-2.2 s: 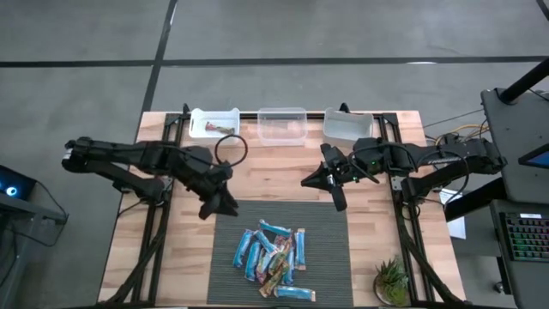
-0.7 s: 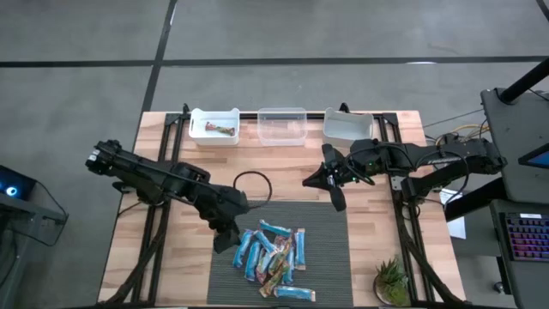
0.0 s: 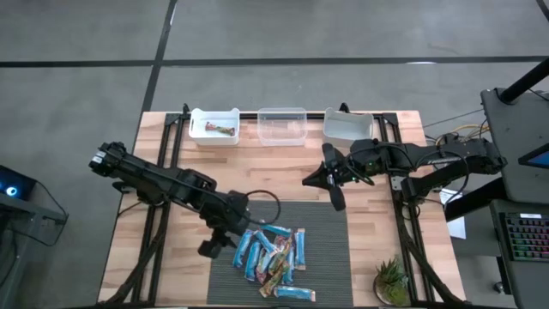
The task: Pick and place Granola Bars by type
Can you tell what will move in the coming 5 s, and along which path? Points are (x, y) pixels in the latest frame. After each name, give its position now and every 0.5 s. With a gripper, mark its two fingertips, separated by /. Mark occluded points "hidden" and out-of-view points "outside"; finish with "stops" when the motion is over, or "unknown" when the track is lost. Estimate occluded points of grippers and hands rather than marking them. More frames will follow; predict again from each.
robot's left gripper: (240, 236)/(235, 246) (244, 226)/(236, 234) (251, 228)/(243, 235) (251, 231)/(244, 238) (248, 231)/(240, 237) (247, 234)/(236, 241) (247, 238)/(236, 242) (249, 240)/(238, 241) (249, 244)/(239, 243) stops

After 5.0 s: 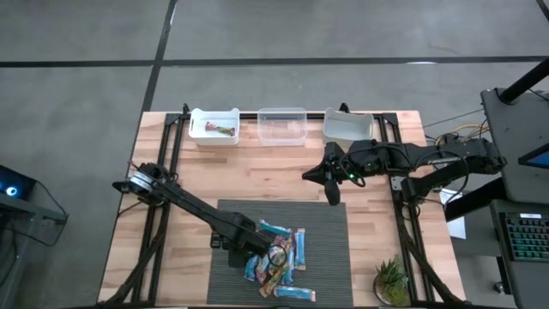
robot's left gripper: (247, 246)/(237, 246) (249, 249)/(239, 249) (248, 250)/(238, 251) (245, 249)/(235, 249) (244, 248)/(234, 248) (242, 247)/(237, 248) (244, 248)/(239, 248) (249, 245)/(244, 246) (253, 245)/(249, 246) (257, 235)/(254, 236) (265, 204)/(262, 207)

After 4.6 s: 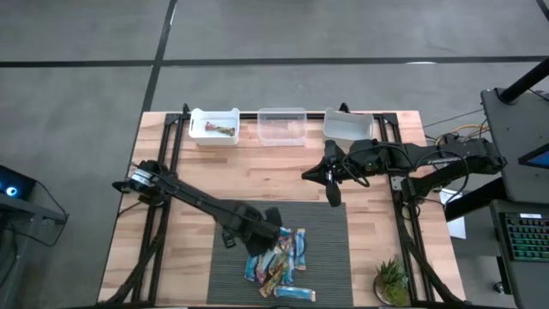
blue granola bar: hidden hidden (265, 151) (270, 139) (275, 125) (281, 111) (283, 117) (281, 122) (277, 128) stops
robot's left gripper: (259, 230)/(256, 231) (265, 193)/(262, 195) (262, 150)/(260, 154) (263, 117)/(262, 121) (268, 103)/(268, 106) (279, 109)/(279, 112) (281, 119)/(281, 122) (280, 120)/(280, 123) (275, 116)/(275, 122) (276, 117)/(276, 118) (280, 127)/(280, 127)
robot's right gripper: (302, 176)/(302, 176) (306, 174)/(306, 174) (318, 169)/(318, 169) (320, 163)/(320, 163) stops

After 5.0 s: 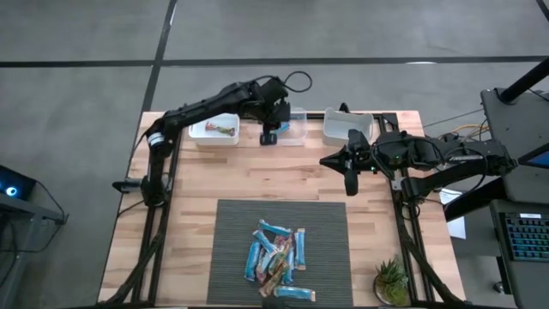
robot's left gripper: (279, 126)/(279, 126) (281, 131)/(281, 131) (273, 126)/(273, 126) (253, 148)/(253, 148) (242, 163)/(242, 163) stops
robot's right gripper: (320, 161)/(320, 161) (320, 162)/(320, 162) (320, 162)/(320, 162) (320, 163)/(320, 163) (312, 170)/(312, 170) (304, 183)/(304, 183) (309, 201)/(309, 201) (314, 213)/(314, 212) (307, 218)/(307, 218) (304, 230)/(299, 219) (308, 236)/(299, 226)

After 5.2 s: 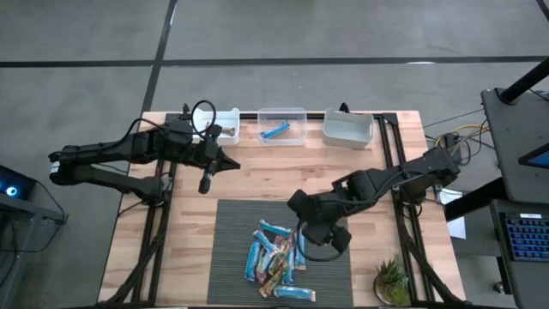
robot's right gripper: (309, 238)/(299, 228) (310, 241)/(300, 231) (307, 244)/(297, 236) (309, 250)/(298, 245) (309, 251)/(297, 247) (307, 250)/(296, 244) (310, 247)/(300, 241) (306, 247)/(296, 243) (304, 245)/(294, 241) stops

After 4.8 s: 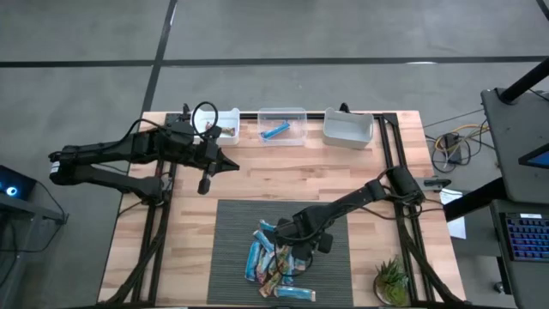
blue granola bar: (299, 249) (300, 249) (304, 244) (305, 235) (307, 219) (311, 199) (324, 164) (336, 130) (343, 105) (340, 106) (347, 115)
robot's right gripper: (302, 244)/(296, 242) (303, 243)/(299, 241) (307, 239)/(304, 237) (310, 230)/(308, 227) (312, 215)/(311, 211) (318, 201)/(317, 197) (328, 161)/(328, 158) (342, 126)/(343, 123) (346, 110)/(347, 107) (344, 110)/(345, 108) (352, 122)/(353, 119)

